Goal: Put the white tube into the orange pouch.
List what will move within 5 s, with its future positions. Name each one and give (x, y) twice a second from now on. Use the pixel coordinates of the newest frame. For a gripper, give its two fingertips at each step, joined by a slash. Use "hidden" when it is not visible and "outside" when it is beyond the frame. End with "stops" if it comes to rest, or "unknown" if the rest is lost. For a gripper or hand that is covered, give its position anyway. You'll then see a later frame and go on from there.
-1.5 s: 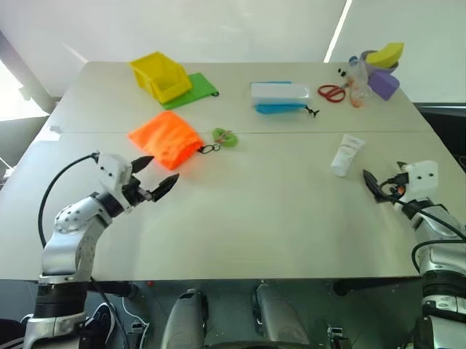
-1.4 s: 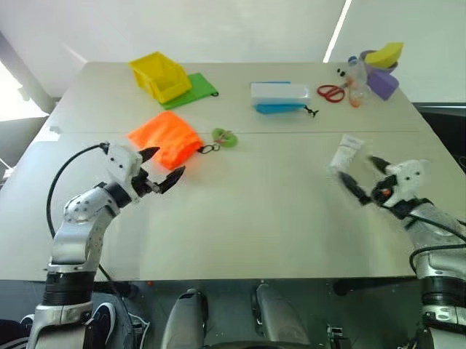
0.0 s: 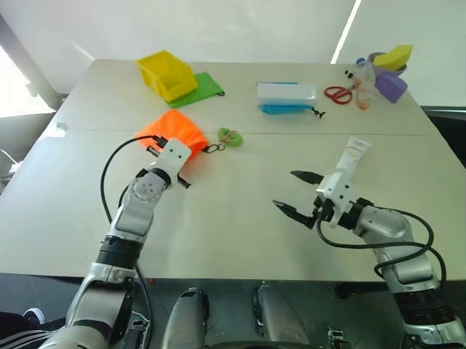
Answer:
orange drawstring pouch: (171, 138) (171, 146) (170, 154) (170, 161) (170, 161) (170, 162) (171, 163) (172, 163) (170, 164) (167, 165) (165, 165)
white tube: (352, 157) (352, 157) (352, 157) (352, 157) (352, 156) (307, 174) (242, 201) (222, 202) (201, 195) (197, 186) (194, 184)
green fuzzy drawstring ring: (230, 137) (228, 139) (226, 141) (224, 142) (224, 142) (224, 142) (224, 142) (224, 143) (222, 145) (220, 148) (218, 149)
left gripper: (173, 145)/(191, 158) (180, 155)/(192, 164) (185, 165)/(193, 170) (189, 172)/(195, 175) (190, 172)/(195, 174) (192, 173)/(196, 175) (193, 174)/(198, 177) (192, 175)/(197, 178) (193, 178)/(197, 181) stops
right gripper: (272, 200)/(290, 172) (291, 187)/(312, 165) (312, 173)/(337, 156) (329, 162)/(357, 150) (335, 167)/(358, 157) (303, 192)/(318, 180) (253, 227)/(264, 206) (233, 225)/(242, 204) (213, 216)/(222, 194) (209, 206)/(219, 185) (205, 204)/(215, 184)

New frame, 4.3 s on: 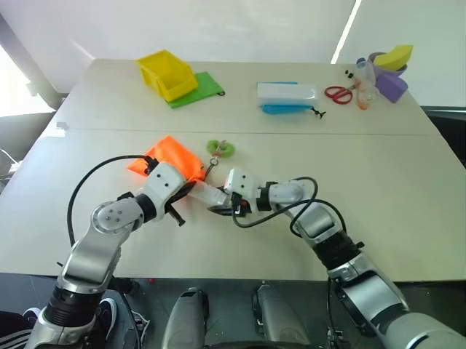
orange drawstring pouch: (167, 165) (166, 165) (163, 166) (159, 167) (158, 168) (157, 169) (161, 170) (160, 171) (159, 171) (158, 172) (164, 173)
white tube: (194, 189) (200, 182) (186, 186) (168, 188) hidden hidden hidden hidden hidden hidden hidden
green fuzzy drawstring ring: (221, 148) (218, 148) (218, 149) (215, 149) (214, 149) (214, 149) (215, 149) (214, 149) (214, 150) (216, 148) (240, 155)
left gripper: (192, 178)/(197, 182) (191, 178)/(195, 181) (191, 180)/(195, 183) (188, 184)/(193, 188) (187, 185)/(191, 189) (186, 187)/(190, 191) (190, 188)/(195, 192) (188, 190)/(192, 193) (189, 190)/(194, 192) (190, 189)/(194, 192) (191, 195)/(194, 198)
right gripper: (207, 209)/(216, 188) (211, 202)/(222, 182) (196, 207)/(205, 187) (178, 210)/(186, 191) (171, 208)/(179, 189) (173, 211)/(182, 189) (191, 212)/(204, 180) (215, 183)/(227, 159) (211, 169)/(220, 150) (210, 156)/(215, 149) (239, 161)/(242, 157)

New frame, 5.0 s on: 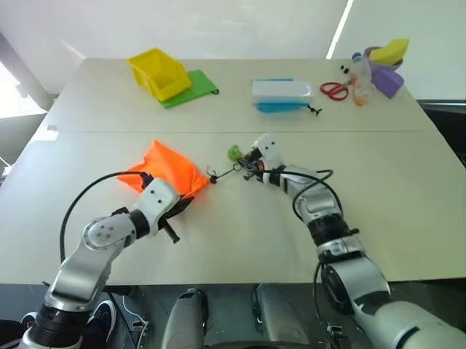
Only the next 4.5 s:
orange drawstring pouch: (164, 173) (175, 183) (178, 185) (179, 185) (179, 185) (179, 185) (179, 185) (179, 185) (177, 185) (182, 187)
green fuzzy drawstring ring: (240, 155) (262, 185) (272, 179) (274, 181) (274, 184) (274, 188) (274, 187) (274, 187) (274, 184) (290, 170)
left gripper: (191, 195)/(194, 198) (185, 208)/(191, 213) (186, 198)/(197, 220) (202, 193)/(212, 218) (222, 190)/(228, 214) (242, 186)/(245, 209) (247, 191)/(249, 210) (248, 197)/(249, 208) (245, 199)/(245, 204) (222, 211)/(222, 216)
right gripper: (239, 161)/(242, 157) (261, 192)/(265, 188) (270, 186)/(274, 183) (272, 188)/(276, 184) (273, 192)/(277, 188) (273, 196)/(277, 191) (273, 195)/(277, 191) (273, 195)/(277, 190) (274, 192)/(279, 188) (290, 179)/(294, 175)

